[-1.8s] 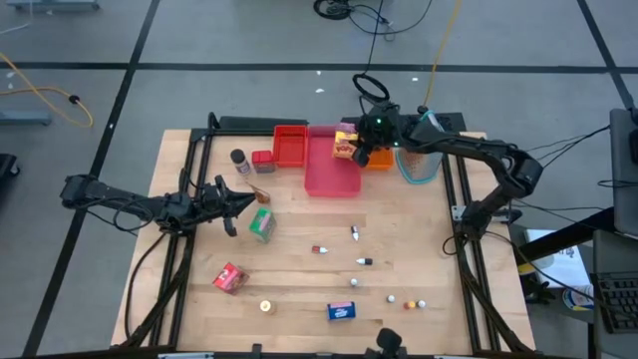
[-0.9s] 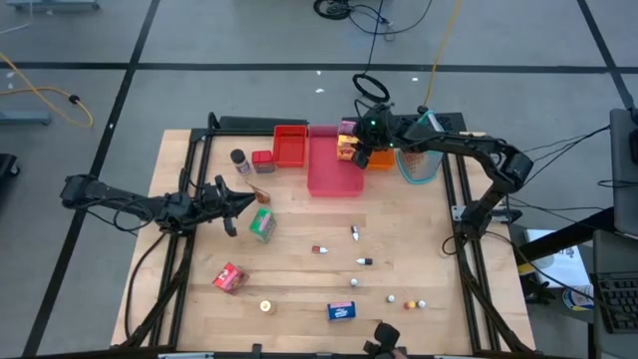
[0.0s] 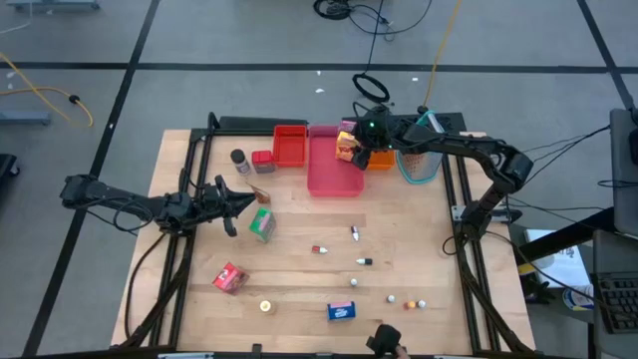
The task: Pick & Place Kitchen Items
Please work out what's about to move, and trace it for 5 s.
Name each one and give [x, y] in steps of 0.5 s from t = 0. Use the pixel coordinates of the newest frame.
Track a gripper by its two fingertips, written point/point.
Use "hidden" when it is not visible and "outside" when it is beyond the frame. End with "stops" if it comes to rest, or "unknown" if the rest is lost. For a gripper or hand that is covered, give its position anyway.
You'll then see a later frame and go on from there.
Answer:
robot's right gripper: [350, 149]/[357, 136] [351, 146]/[358, 133] [350, 178]/[353, 162] [353, 221]/[354, 204] [352, 227]/[357, 213] [352, 231]/[359, 219] [351, 237]/[359, 226] [354, 232]/[355, 230] [353, 234]/[355, 230] [353, 240]/[358, 230] [362, 243]/[367, 231]

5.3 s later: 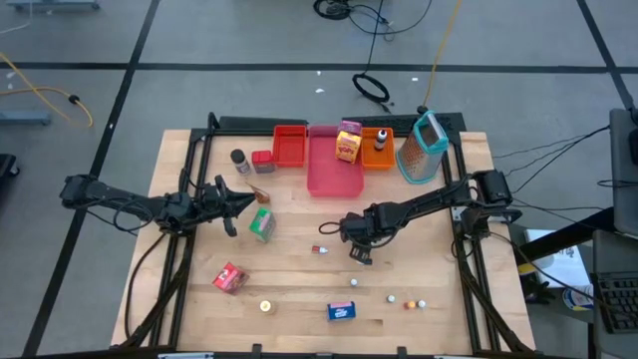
robot's right gripper: [369, 245]/[374, 234] [369, 243]/[372, 237] [369, 234]/[370, 230] [369, 207]/[371, 204] [369, 171]/[371, 168] [373, 146]/[376, 143] [373, 132]/[376, 130] [370, 133]/[374, 130] [366, 136]/[372, 131] [354, 174]/[356, 168] [359, 228]/[360, 220]

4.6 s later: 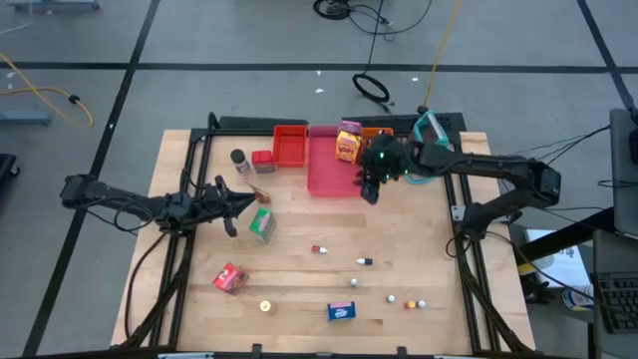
small dark bottle with white cap: [365, 261] [365, 261] [365, 261] [365, 261] [365, 261] [365, 261] [365, 258] [365, 251] [365, 237] [368, 193] [379, 159]
robot's right gripper: [354, 185]/[356, 178] [361, 236]/[361, 228] [368, 259]/[368, 251] [369, 262]/[369, 254] [369, 263]/[369, 255] [366, 266]/[366, 258] [364, 265]/[364, 258] [364, 263]/[364, 259] [361, 241]/[362, 237] [364, 191]/[366, 188] [376, 160]/[379, 157]

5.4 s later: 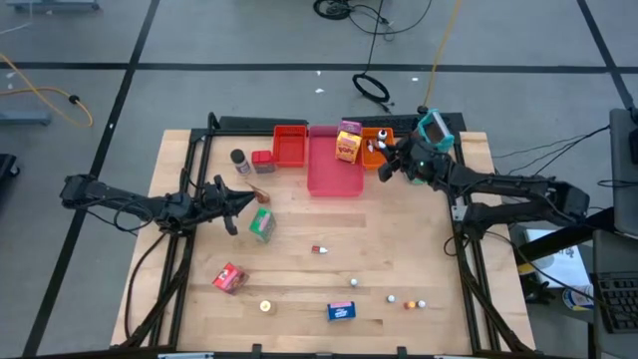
small dark bottle with white cap: [384, 147] [379, 148] [373, 147] hidden hidden hidden [379, 161] stops
robot's left gripper: [255, 193]/[256, 195] [255, 192]/[255, 194] [254, 192]/[255, 194] [255, 192]/[255, 194] [255, 192]/[255, 194] [254, 192]/[255, 194] [255, 192]/[255, 194] [258, 211]/[258, 214] [284, 228]/[283, 237] [305, 238]/[304, 254] [313, 241]/[313, 256]
robot's right gripper: [381, 148]/[383, 146] [375, 151]/[378, 149] [368, 148]/[371, 146] [372, 146]/[375, 144] [370, 143]/[376, 140] [348, 163]/[351, 159] [337, 208]/[337, 202] [339, 234]/[339, 227] [340, 239]/[339, 233] stops

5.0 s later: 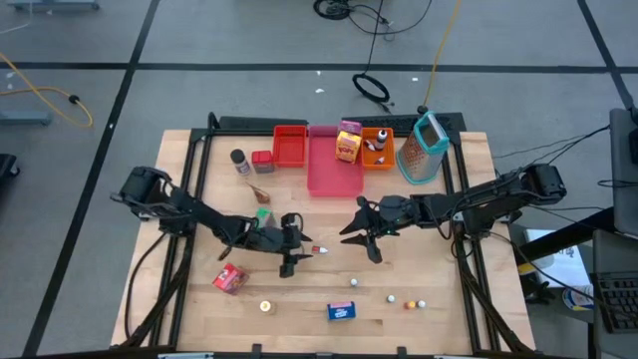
small red bottle with white cap: [319, 249] [319, 249] [319, 249] [319, 249] [320, 248] [327, 238] [332, 232] stops
robot's left gripper: [314, 242]/[314, 256] [314, 244]/[314, 258] [317, 244]/[317, 258] [317, 246]/[318, 256] [321, 247]/[321, 251] [325, 237]/[326, 241] [334, 232]/[334, 236] stops

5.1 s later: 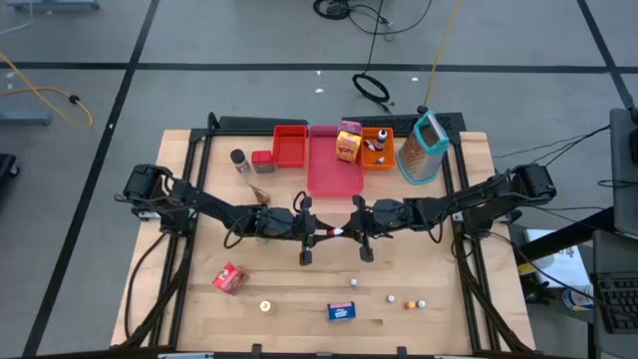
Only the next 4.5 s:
small red bottle with white cap: [335, 231] [334, 232] [334, 232] [334, 232] [334, 232] [334, 232] [337, 226] [354, 197] [374, 165] [381, 148]
robot's left gripper: [335, 230]/[336, 236] [335, 231]/[335, 235] [335, 231]/[335, 235] [335, 231]/[335, 236] [335, 231]/[335, 236] [334, 230]/[335, 237] [333, 224]/[334, 237] [319, 209]/[321, 223] stops
robot's right gripper: [334, 233]/[334, 233] [336, 239]/[335, 232] [335, 237]/[335, 228] [337, 237]/[336, 229] [337, 235]/[336, 231] [337, 234]/[336, 232] [338, 230]/[338, 227] [351, 201]/[351, 198] [370, 165]/[371, 163] [382, 144]/[384, 143]

